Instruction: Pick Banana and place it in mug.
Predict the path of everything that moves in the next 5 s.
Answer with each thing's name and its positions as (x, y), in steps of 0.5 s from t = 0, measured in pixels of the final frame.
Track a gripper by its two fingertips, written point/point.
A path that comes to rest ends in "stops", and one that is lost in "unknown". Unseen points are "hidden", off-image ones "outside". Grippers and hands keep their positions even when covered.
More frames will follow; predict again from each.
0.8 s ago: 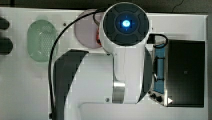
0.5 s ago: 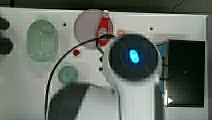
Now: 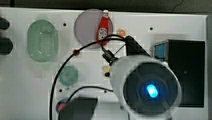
yellow peeled banana: (109, 71) hidden hidden (109, 71) (109, 71) (109, 70) (111, 68) hidden (86, 78) (71, 79) (68, 78)
gripper: (129, 77)/(112, 60) (122, 77)/(106, 70) (120, 76)/(105, 75) (122, 71)/(109, 73) (118, 73)/(107, 76) (116, 70)/(110, 71) (119, 76)/(112, 77) (123, 72)/(114, 73) (98, 73)/(89, 74) (75, 80)/(66, 81) (69, 77)/(62, 77)

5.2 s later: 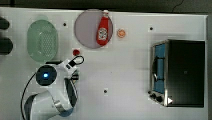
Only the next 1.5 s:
gripper: (72, 78)/(65, 78) (77, 78)/(64, 77) (76, 80)/(61, 79) (97, 66)/(77, 59)

